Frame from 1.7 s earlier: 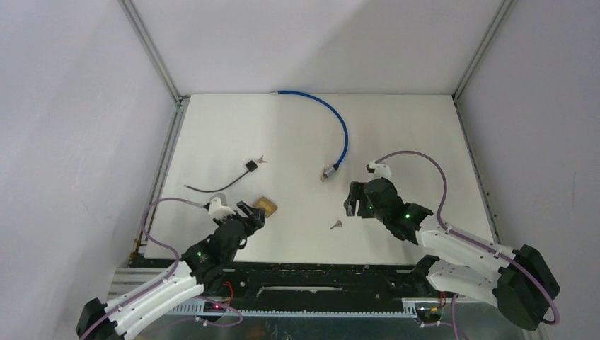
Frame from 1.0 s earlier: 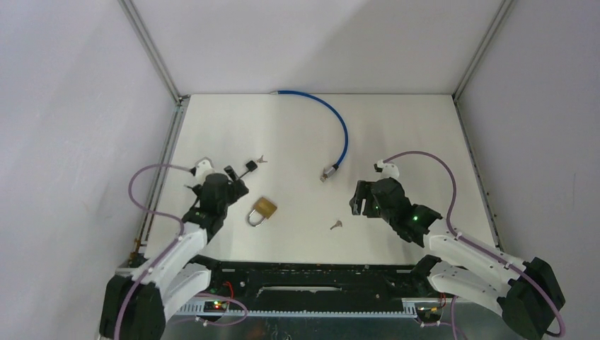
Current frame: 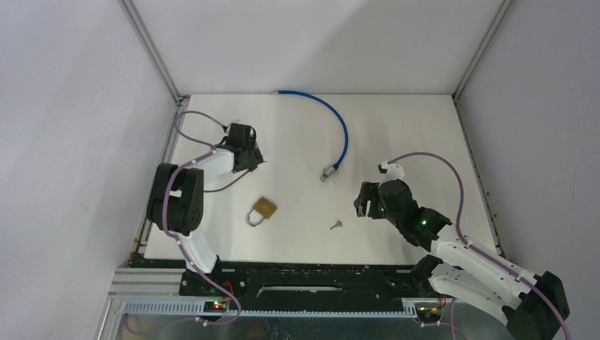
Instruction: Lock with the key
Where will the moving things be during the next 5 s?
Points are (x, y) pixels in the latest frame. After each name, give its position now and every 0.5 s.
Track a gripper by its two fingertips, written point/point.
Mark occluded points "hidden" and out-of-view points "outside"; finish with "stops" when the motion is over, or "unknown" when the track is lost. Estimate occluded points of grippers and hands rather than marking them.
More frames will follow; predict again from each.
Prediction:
black cable lock: (226, 180) (228, 179) (230, 177) (243, 178) (275, 185) (289, 193) (296, 201) (298, 202) (299, 202) (303, 210) (311, 217)
small keys in cable lock: (262, 160) (262, 161) (263, 162) (274, 166) (303, 176) (315, 179) (321, 188) (323, 190) (325, 190) hidden hidden
robot's left gripper: (243, 167)/(258, 161) (241, 169)/(255, 162) (248, 166)/(252, 165) (269, 159)/(275, 158) (293, 176)/(298, 175) (308, 182)/(312, 179) (313, 192)/(318, 189) (314, 194)/(319, 191) (316, 194)/(321, 191) (319, 195)/(329, 189) (319, 196)/(334, 187)
robot's right gripper: (356, 202)/(375, 201) (357, 202)/(376, 201) (358, 202)/(378, 202) (360, 196)/(379, 194) (342, 210)/(354, 191) (321, 228)/(323, 207) (314, 217)/(310, 202) (313, 207)/(308, 197) (310, 199)/(309, 198) (313, 201)/(313, 201) (319, 205)/(319, 205)

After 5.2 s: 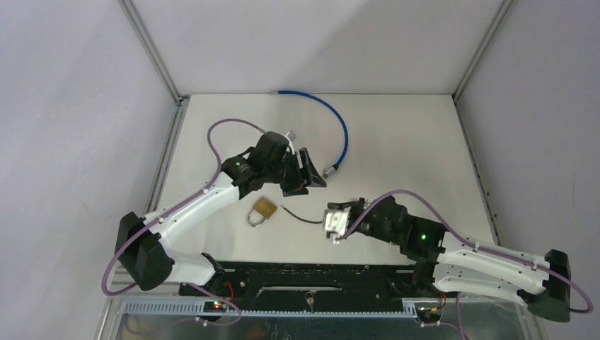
black cable lock: (315, 216) (322, 216) (328, 215) stops
robot's left gripper: (310, 192)/(325, 185) (292, 216)/(309, 216) (290, 229)/(306, 233) (296, 222)/(311, 226) (296, 222)/(311, 225) (296, 222)/(311, 225) (294, 220)/(310, 224) (298, 205)/(313, 211) (312, 208)/(324, 218) (323, 217)/(331, 231) (321, 216)/(328, 229)
robot's right gripper: (328, 204)/(328, 204) (359, 192)/(367, 189) (357, 203)/(370, 204) (348, 202)/(360, 201) (350, 205)/(361, 205) (350, 206)/(359, 205) (350, 207)/(359, 206) (350, 210)/(359, 208) (348, 212)/(357, 210) (345, 211)/(353, 210) (342, 212)/(350, 212)

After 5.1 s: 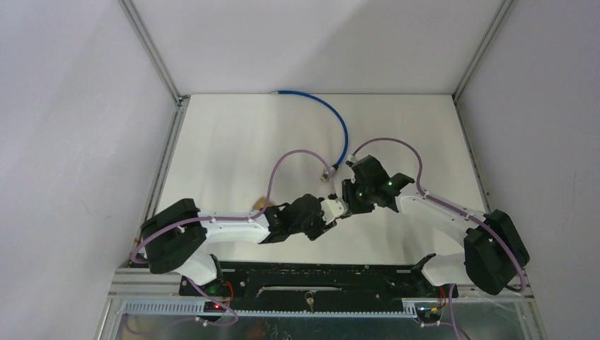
black cable lock: (329, 216) (329, 215) (326, 216) (320, 216) (315, 217) (312, 222) (305, 222) (298, 222) stops
small keys in cable lock: hidden hidden hidden hidden (352, 217) (349, 226) (339, 232) (330, 239) (326, 244) (326, 249) (327, 250)
robot's left gripper: (321, 217)/(327, 228) (324, 223)/(324, 223) (325, 220)/(325, 220) (327, 219)/(327, 219) (316, 223)/(316, 223) (313, 230)/(313, 230) (312, 226)/(312, 226) (297, 220)/(297, 220) (295, 218)/(295, 218) (300, 218)/(300, 218) (303, 220)/(303, 220)
robot's right gripper: (342, 212)/(349, 211) (343, 210)/(350, 210) (346, 197)/(361, 195) (345, 209)/(355, 191) (348, 232)/(350, 207) (343, 232)/(344, 210) (340, 237)/(341, 213) (338, 228)/(342, 208) (329, 231)/(330, 215) (309, 228)/(311, 218) (301, 229)/(304, 221)

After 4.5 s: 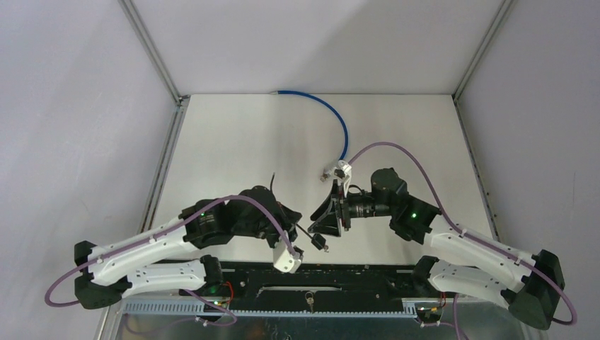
black cable lock: (296, 219) (297, 219) (299, 216) (304, 207) (327, 179) (352, 151) (354, 147) (353, 144) (354, 144) (353, 148) (355, 150)
small keys in cable lock: (326, 249) (327, 250) (328, 249) (329, 242) (334, 218) (339, 196) hidden hidden hidden (337, 206) hidden
robot's left gripper: (300, 218)/(300, 218) (303, 220)/(303, 220) (303, 219)/(303, 219) (316, 199)/(302, 224) (290, 170)/(307, 202) (317, 182)/(335, 202) (334, 181)/(347, 194) (337, 183)/(344, 191) (339, 185)/(343, 190) (334, 170)/(347, 185) (335, 172)/(349, 187)
robot's right gripper: (308, 228)/(310, 218) (301, 229)/(304, 221) (302, 233)/(304, 228) (302, 227)/(302, 226) (325, 186)/(325, 186) (343, 161)/(343, 161) (343, 161)/(343, 161) (342, 163)/(342, 163) (341, 165)/(341, 165) stops

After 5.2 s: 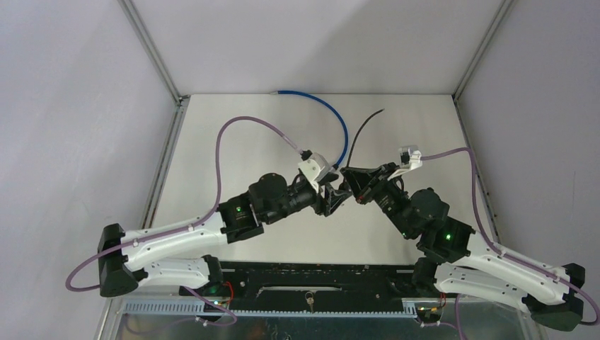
black cable lock: (356, 149) (359, 150) (364, 156) (353, 164) (346, 200) (341, 213) (340, 216) (341, 215) (341, 217) (341, 216) (339, 211)
robot's left gripper: (339, 177)/(351, 191) (344, 187)/(348, 191) (339, 181)/(342, 185) (322, 190)/(325, 195) (310, 210)/(311, 216) (307, 218)/(308, 224) (308, 220)/(309, 226) (311, 208)/(315, 232) (315, 211)/(318, 230) (316, 215)/(318, 226) (315, 213)/(316, 218)
robot's right gripper: (344, 167)/(344, 167) (345, 169)/(346, 169) (350, 171)/(360, 168) (371, 183)/(381, 173) (345, 217)/(349, 197) (341, 219)/(342, 202) (340, 208)/(340, 208) (341, 209)/(341, 208) (341, 211)/(341, 210) (342, 210)/(342, 210) (343, 214)/(345, 201)

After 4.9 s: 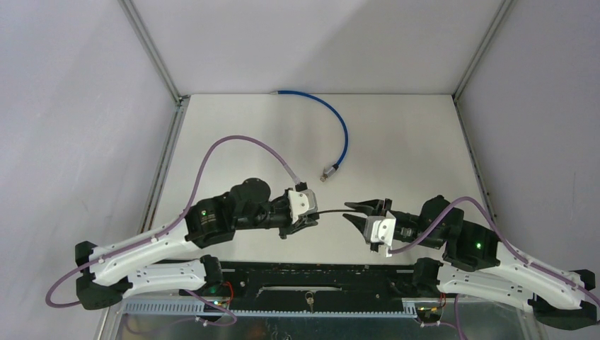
black cable lock: (340, 214) (333, 198) (331, 195) (330, 195) (325, 194) (318, 192) (312, 190) (307, 187) (303, 182) (302, 184) (301, 192)
robot's left gripper: (316, 216)/(317, 221) (306, 203)/(308, 208) (305, 202)/(307, 207) (305, 204)/(307, 208) (305, 204)/(307, 209) (307, 201)/(309, 206) (312, 201)/(314, 206) (307, 191)/(310, 196) (309, 190)/(312, 195) (305, 188)/(307, 193) (309, 196)/(311, 201)
robot's right gripper: (342, 213)/(343, 204) (351, 209)/(356, 193) (360, 196)/(368, 182) (361, 190)/(370, 178) (361, 180)/(365, 175) (360, 175)/(360, 175) (326, 172)/(326, 172) (314, 178)/(314, 178) (314, 175)/(314, 175) (314, 177)/(314, 177) (310, 185)/(310, 185)

